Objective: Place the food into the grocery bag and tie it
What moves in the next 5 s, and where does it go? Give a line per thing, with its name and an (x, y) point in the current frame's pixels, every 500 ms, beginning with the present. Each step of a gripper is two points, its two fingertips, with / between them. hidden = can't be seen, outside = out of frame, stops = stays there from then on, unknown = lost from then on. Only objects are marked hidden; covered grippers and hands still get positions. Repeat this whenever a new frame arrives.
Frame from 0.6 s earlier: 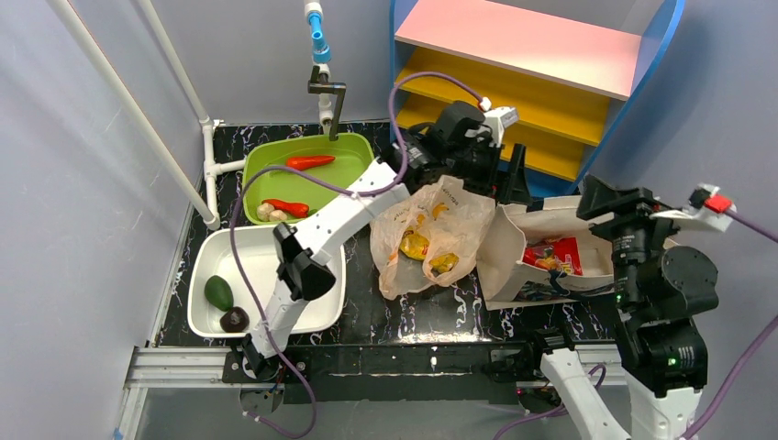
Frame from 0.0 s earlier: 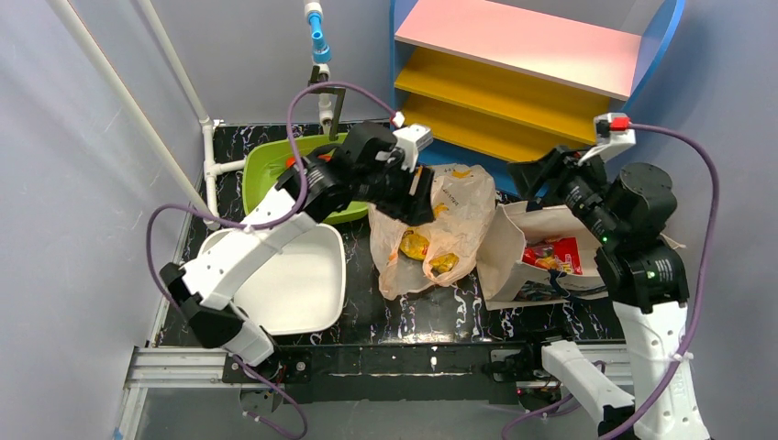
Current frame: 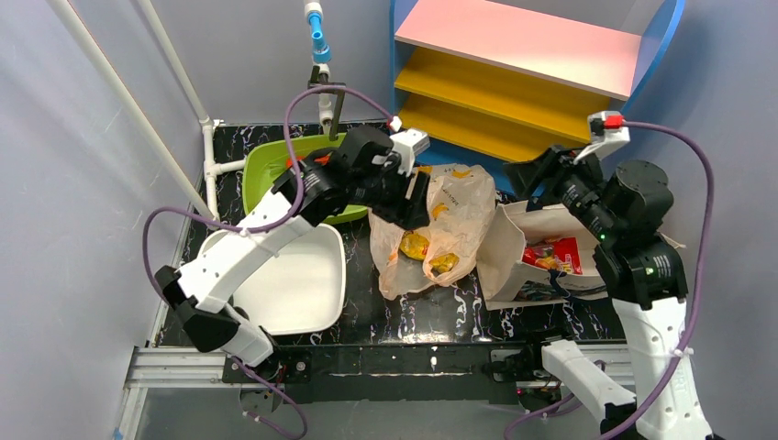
yellow snack packet: (428, 252) (428, 252) (428, 252) (428, 252) (428, 252) (428, 251) (428, 251) (427, 248) (423, 239) (419, 229) (422, 211)
robot's left gripper: (410, 211)/(430, 222) (408, 255)/(418, 270) (401, 263)/(404, 283) (417, 250)/(420, 268) (412, 247)/(414, 263) (417, 244)/(419, 258) (418, 248)/(420, 260) (420, 254)/(421, 255) (416, 240)/(416, 242) (410, 229)/(410, 231) (412, 203)/(413, 205)
robot's right gripper: (504, 163)/(528, 161) (466, 173)/(490, 166) (481, 181)/(506, 175) (484, 188)/(509, 182) (491, 202)/(515, 196) (490, 209)/(514, 201) (489, 213)/(512, 204) (488, 213)/(510, 204) (483, 201)/(506, 193) (476, 181)/(500, 174) (490, 155)/(516, 150)

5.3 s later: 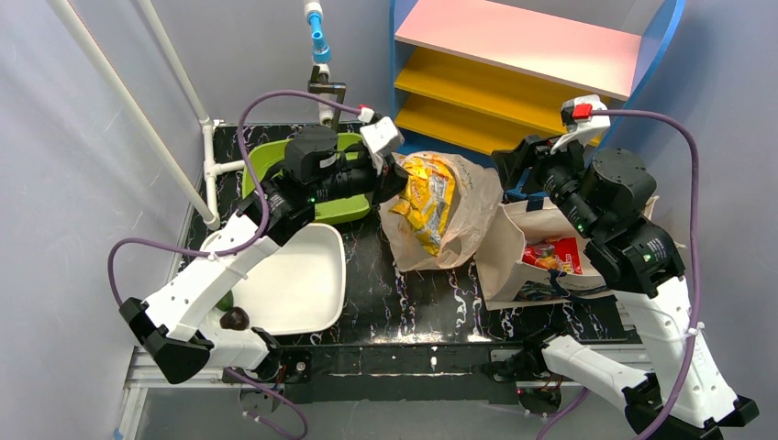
yellow snack packet: (425, 202) (446, 175) (494, 168) (559, 186) (577, 210) (576, 238) stops
translucent plastic bag with banana print: (441, 212) (431, 218) (422, 215) (422, 215) (427, 211) stops
robot's left gripper: (416, 180)/(417, 181) (434, 154)/(435, 156) (487, 149)/(487, 151) (554, 171)/(555, 173) (569, 191)/(571, 204) (547, 181)/(557, 217) (447, 142)/(476, 176) (343, 182)/(379, 199) (333, 211)/(364, 223) (359, 218)/(360, 218) (367, 191)/(368, 192)
robot's right gripper: (495, 150)/(523, 144) (517, 126)/(550, 123) (575, 67)/(614, 70) (598, 60)/(635, 67) (609, 71)/(645, 81) (600, 73)/(635, 82) (543, 87)/(578, 87) (495, 115)/(523, 108) (437, 183)/(461, 166) (413, 210)/(433, 192) (410, 203)/(431, 186)

